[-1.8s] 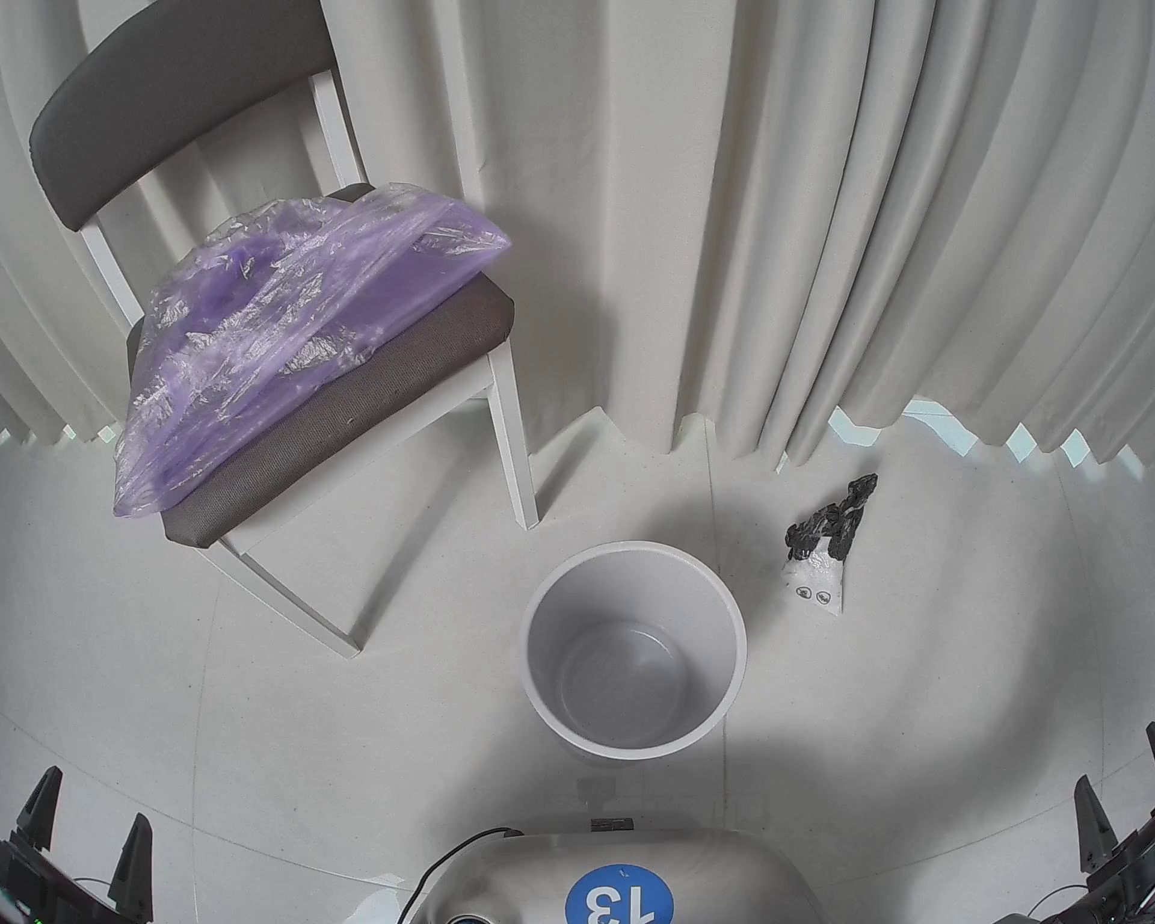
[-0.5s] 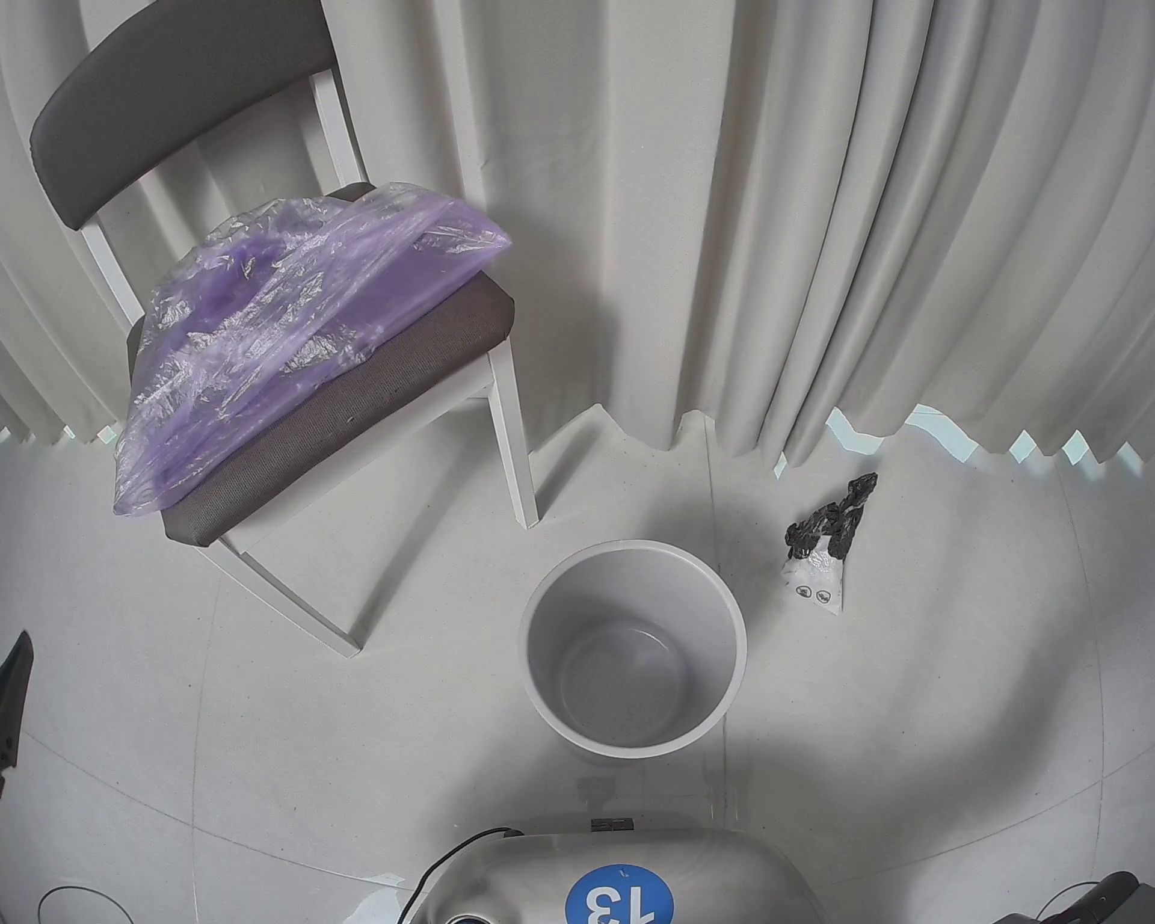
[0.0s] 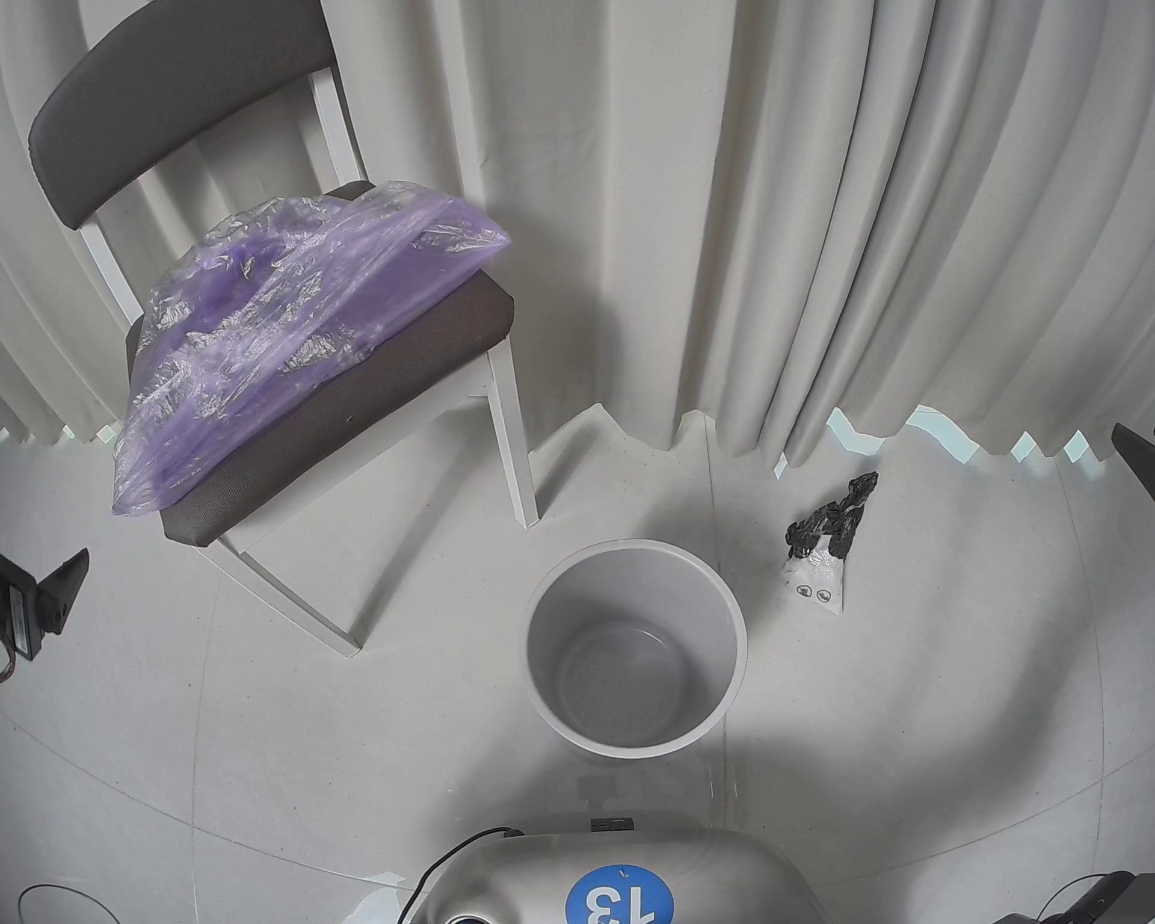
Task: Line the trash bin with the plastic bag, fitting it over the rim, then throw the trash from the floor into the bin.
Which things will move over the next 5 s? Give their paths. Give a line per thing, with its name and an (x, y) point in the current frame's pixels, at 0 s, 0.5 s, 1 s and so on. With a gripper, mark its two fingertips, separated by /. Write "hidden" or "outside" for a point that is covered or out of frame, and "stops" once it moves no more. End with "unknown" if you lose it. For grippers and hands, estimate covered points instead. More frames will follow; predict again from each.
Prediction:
purple plastic bag: (285, 321) (285, 321) (286, 320) (287, 316) (288, 313) (291, 310) stops
robot's left gripper: (4, 503)/(89, 561) (31, 484)/(111, 550) (47, 484)/(122, 550) (68, 467)/(140, 520) (88, 471)/(160, 516) (90, 463)/(163, 507) (94, 454)/(167, 498) (98, 437)/(172, 484) (88, 418)/(162, 463) (80, 426)/(153, 469) (70, 422)/(143, 465)
robot's right gripper: (1118, 430)/outside (1087, 442)/(1129, 446) (1074, 462)/(1117, 469) (1057, 451)/(1101, 461) (1055, 449)/(1100, 458) (1044, 456)/(1093, 461) (1038, 465)/(1088, 464) (1042, 460)/(1091, 460) (1043, 460)/(1092, 461) (1043, 460)/(1090, 459) (1040, 471)/(1089, 466)

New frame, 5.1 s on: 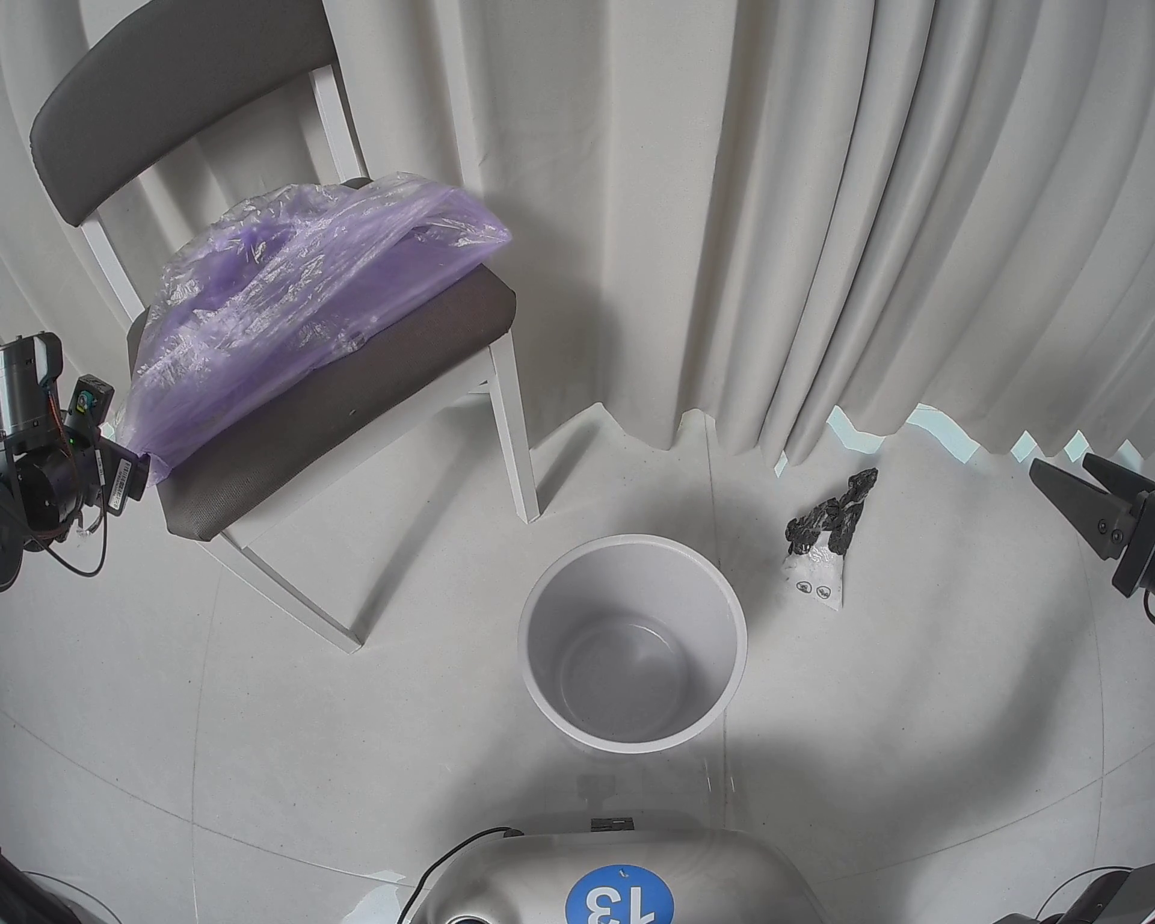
robot's left gripper: (73, 422)/(146, 466) (78, 411)/(152, 455) (71, 397)/(144, 439) (73, 398)/(146, 443) (75, 403)/(148, 439) (80, 383)/(152, 416) (76, 399)/(148, 427) (73, 401)/(145, 428) (62, 382)/(134, 414) (68, 402)/(139, 437) (96, 414)/(117, 425)

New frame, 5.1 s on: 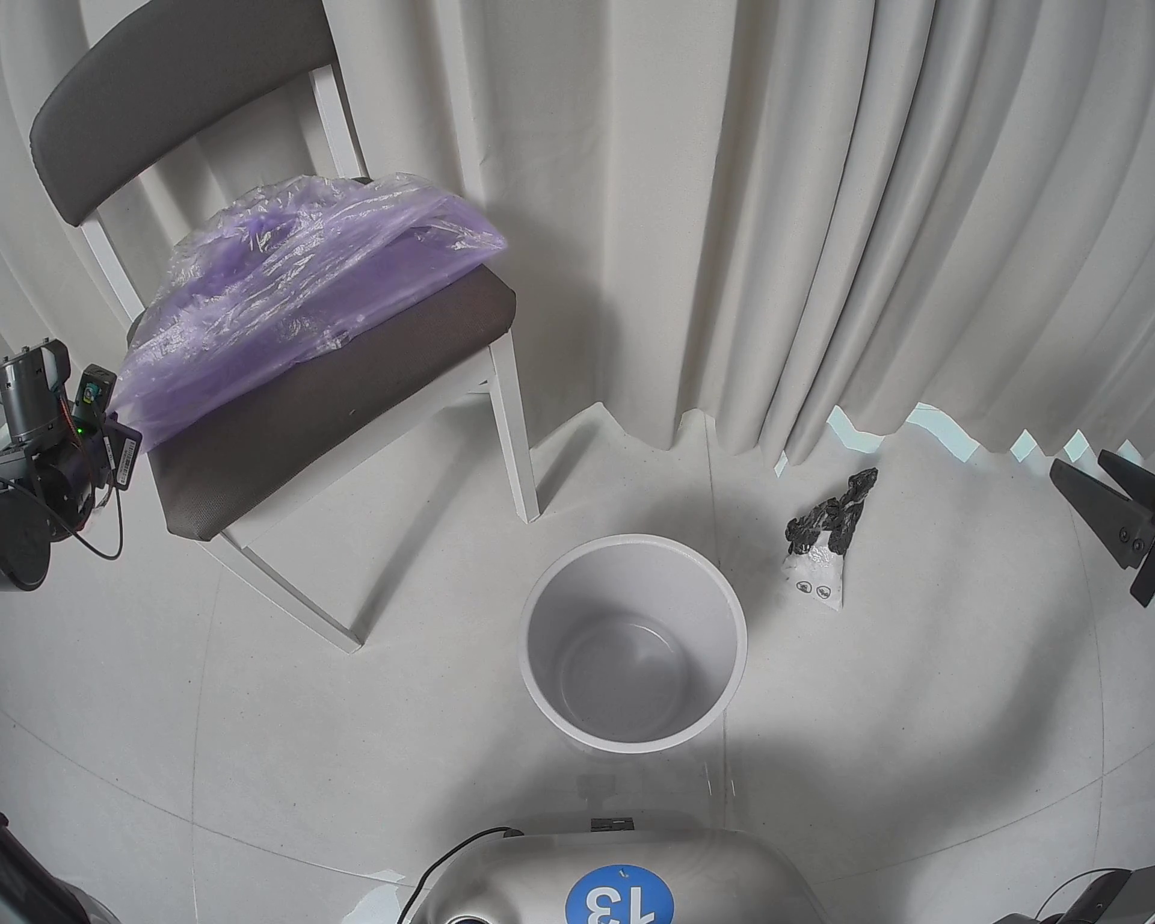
purple plastic bag: (291, 294) (292, 288) (293, 281) (306, 265) (328, 236) (316, 198) (355, 250) (393, 301) (348, 350) (303, 346) (288, 327)
robot's left gripper: (105, 417)/(111, 420) (105, 399)/(109, 401) (120, 317)/(124, 318) (148, 217)/(153, 217) (227, 132)/(232, 132) (243, 46)/(249, 45) outside outside (229, 10)/(235, 8) (229, 5)/(235, 3) outside
robot's right gripper: (1060, 474)/(1104, 464) (1040, 490)/(1091, 474) (1011, 486)/(1069, 469) (989, 379)/(1053, 403) (872, 422)/(955, 449) (804, 449)/(899, 468) (781, 453)/(880, 470) (726, 508)/(832, 509) (618, 667)/(740, 626) (469, 738)/(603, 681) (437, 688)/(571, 646)

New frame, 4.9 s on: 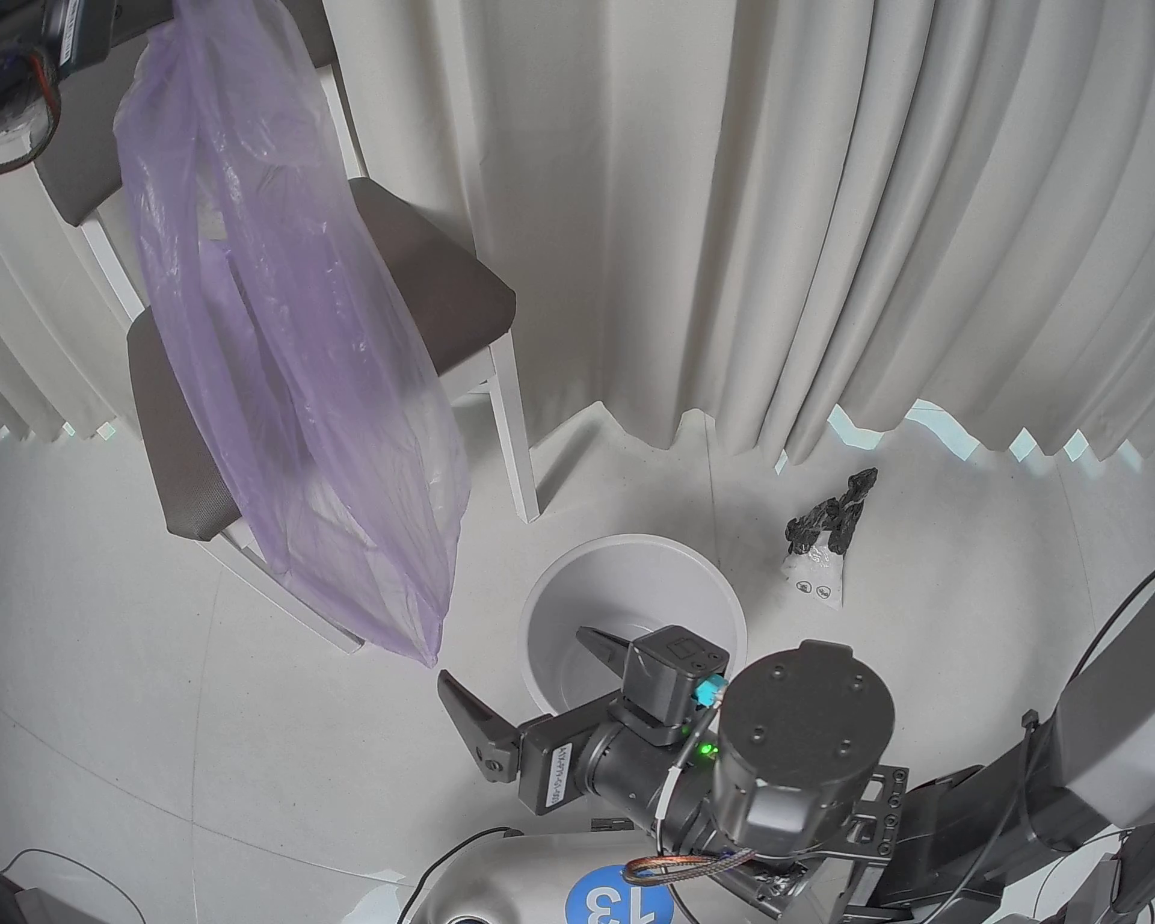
purple plastic bag: (289, 328) (284, 322) (270, 318) (263, 318) (259, 316) (255, 315) (252, 313) (251, 309) (263, 297) (293, 306) (396, 413)
robot's left gripper: outside outside outside outside outside (192, 5)/(198, 2) (191, 5)/(197, 2) (192, 7)/(198, 5) (191, 10)/(196, 7) (189, 51)/(194, 49) (222, 320)/(227, 323)
robot's right gripper: (442, 683)/(577, 642) (396, 679)/(530, 641) (382, 605)/(512, 588) (330, 623)/(462, 601) (363, 569)/(486, 563) (397, 539)/(513, 541) (394, 571)/(504, 568) (402, 570)/(509, 568) (404, 565)/(500, 563) (471, 549)/(476, 549) (685, 579)/(691, 577)

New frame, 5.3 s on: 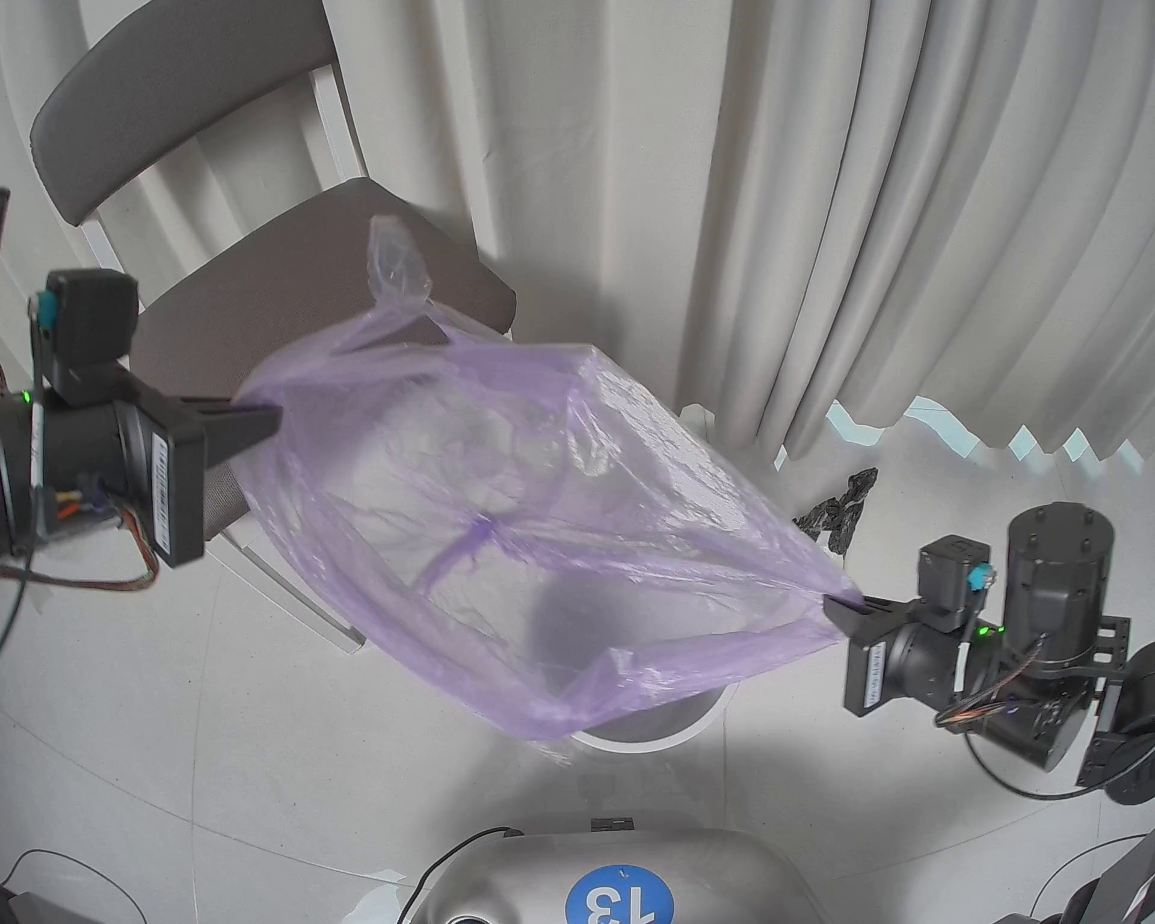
purple plastic bag: (523, 518) (634, 590) (673, 610) (691, 587) (673, 620) (674, 657) (707, 641) (697, 655) (679, 662) (688, 655) (692, 650)
robot's left gripper: (289, 437)/(294, 440) (362, 563)/(367, 566) (396, 569)/(401, 572) (606, 511)/(612, 514) (707, 568)/(713, 571) (705, 549)/(712, 551) (710, 585)/(715, 586) (677, 606)/(683, 607) (671, 591)/(677, 593) (690, 573)/(696, 574) (661, 546)/(666, 547)
robot's right gripper: (849, 607)/(854, 605) (971, 619)/(974, 617) (992, 608)/(996, 606) (882, 581)/(885, 576) (758, 603)/(761, 598) (794, 628)/(798, 623) (825, 650)/(829, 647) (800, 660)/(803, 656) (759, 678)/(762, 674) (799, 675)/(802, 672) (828, 667)/(831, 665)

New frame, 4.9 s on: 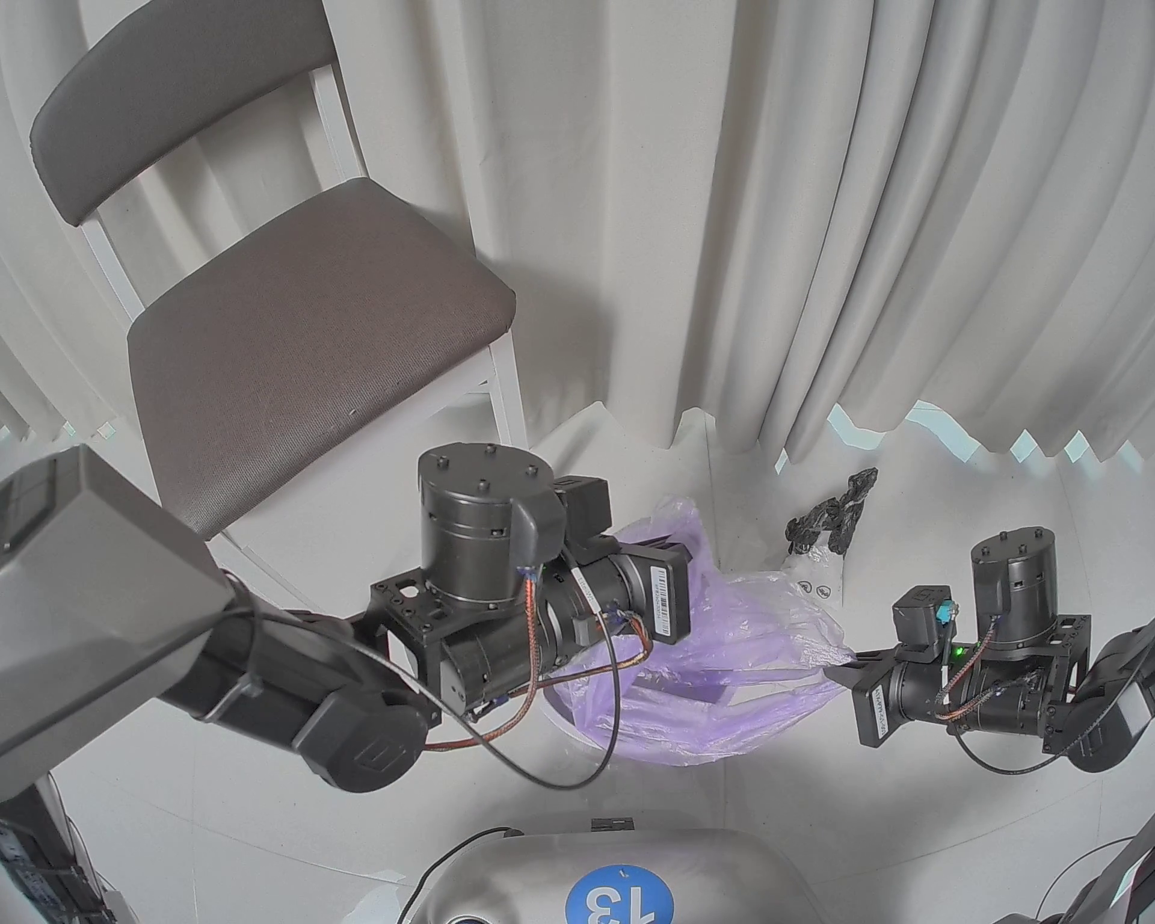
purple plastic bag: (695, 650) (681, 648) (668, 642) (657, 639) (653, 650) (668, 662) (670, 664) (665, 673) (661, 682) (654, 683) (641, 666)
robot's left gripper: (682, 549)/(688, 550) (567, 546)/(571, 546) (462, 564)/(467, 564) (408, 596)/(411, 597) (412, 634)/(415, 635) (447, 654)/(451, 656) (459, 663)/(463, 664) (421, 706)/(424, 708) (442, 714)/(446, 715) (453, 682)/(457, 683) (437, 650)/(440, 652)
robot's right gripper: (829, 671)/(832, 669) (853, 657)/(857, 655) (878, 645)/(882, 644) (897, 647)/(900, 646) (896, 680)/(900, 679) (882, 695)/(886, 693) (885, 674)/(888, 673) (909, 730)/(912, 727) (892, 740)/(896, 738) (854, 718)/(857, 716) (811, 674)/(815, 673)

